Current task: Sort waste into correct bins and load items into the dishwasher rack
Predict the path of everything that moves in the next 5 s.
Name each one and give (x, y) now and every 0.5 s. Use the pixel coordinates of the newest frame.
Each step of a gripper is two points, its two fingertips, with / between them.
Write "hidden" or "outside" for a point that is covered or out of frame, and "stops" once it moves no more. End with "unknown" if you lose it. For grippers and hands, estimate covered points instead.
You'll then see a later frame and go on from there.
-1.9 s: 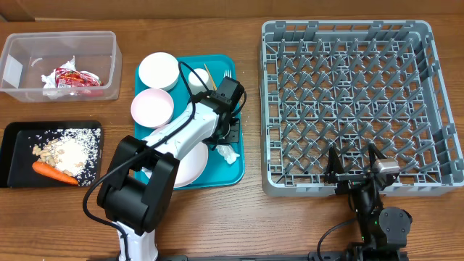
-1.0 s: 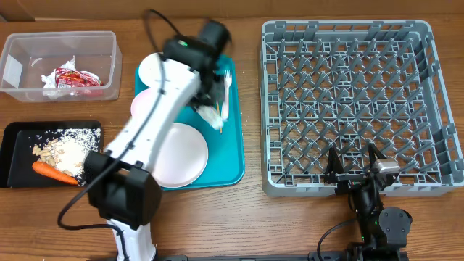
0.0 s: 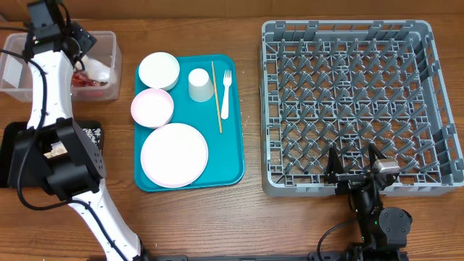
robot's left gripper: (67, 59)/(83, 39) (98, 52)/(122, 27) (191, 72)/(226, 65) (154, 88)/(190, 78) (143, 103)/(180, 93) (143, 105)/(180, 97) (169, 102)/(206, 99) (119, 106)/(154, 90) (78, 121)/(106, 95) (68, 121)/(88, 88) (61, 124)/(81, 92)
robot's right gripper: (332, 148)/(369, 145) (332, 148)/(369, 145) (332, 148)/(369, 145) (332, 148)/(369, 145) (332, 148)/(369, 145) (332, 148)/(369, 145) (332, 148)/(369, 145) (332, 148)/(369, 145) (332, 148)/(369, 145) (330, 147)/(366, 139) (326, 165)/(349, 141)

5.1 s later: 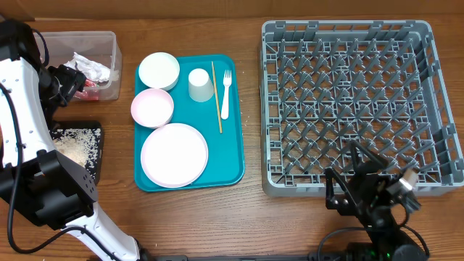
pink plate: (174, 155) (174, 155) (174, 155) (174, 155) (174, 155) (174, 155) (174, 155) (174, 155) (175, 155) (177, 154) (182, 145)
robot's right gripper: (329, 166)/(353, 140) (338, 130)/(367, 92) (254, 119)/(272, 94) (213, 156)/(244, 137) (213, 156)/(247, 141) (203, 147)/(237, 132) (189, 147)/(212, 137) (198, 147)/(218, 141) (203, 146)/(214, 143) (211, 146)/(211, 146) (211, 137)/(211, 137)

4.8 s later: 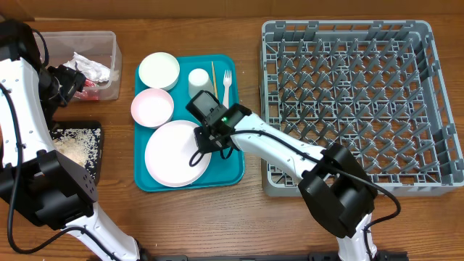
pink plate: (178, 153) (188, 134) (231, 87) (315, 28) hidden hidden (343, 59) stops
robot's right gripper: (209, 142)/(210, 142) (223, 125)/(223, 125) (277, 82)/(277, 82) (374, 24)/(374, 24) (386, 36)/(387, 36) (371, 46)/(371, 46) (288, 57)/(326, 51) (208, 41)/(239, 30) (164, 94)/(193, 78) (167, 83)/(196, 69) (180, 80)/(210, 68)

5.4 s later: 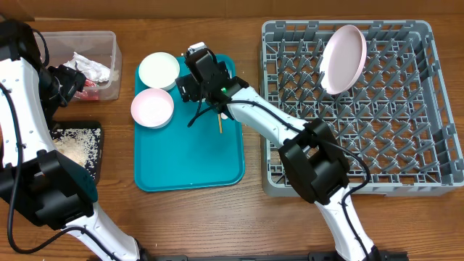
robot's right gripper: (184, 83)/(214, 72) (192, 83)/(211, 77) (206, 65)/(228, 59) (343, 18)/(371, 23) (411, 40)/(436, 52) (391, 67)/(412, 79) (375, 72)/(406, 90) (306, 17)/(333, 23) (175, 83)/(206, 77) (165, 104)/(190, 102) (166, 115)/(185, 113)

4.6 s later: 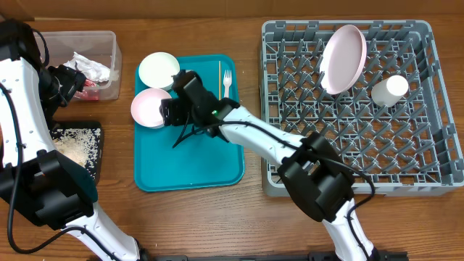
pink bowl: (152, 108) (152, 108) (163, 114) (180, 109) (207, 86) (233, 62) hidden (302, 65) (331, 76) hidden hidden
robot's right gripper: (162, 110)/(187, 106) (168, 115)/(186, 112) (180, 115)/(188, 114) (198, 113)/(198, 113) (201, 106)/(201, 106) (267, 60)/(268, 60) (348, 33)/(350, 33) (336, 65)/(336, 65) (393, 101)/(393, 101) (419, 124)/(419, 124) (429, 124)/(431, 127)

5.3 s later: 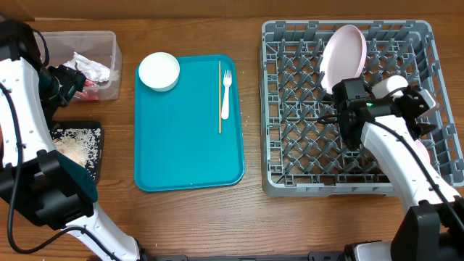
pink bowl: (405, 157) (402, 158) (402, 158) (401, 158) (399, 158) (397, 151) (374, 131) (346, 112) (331, 108) (323, 110) (318, 114)
robot's right gripper: (425, 114)/(435, 130) (389, 90)/(411, 108) (384, 114)/(415, 131) (373, 128)/(400, 145) (372, 139)/(387, 148) (378, 142)/(379, 142) (359, 112)/(359, 112) (336, 99)/(337, 99) (319, 107)/(319, 107) stops

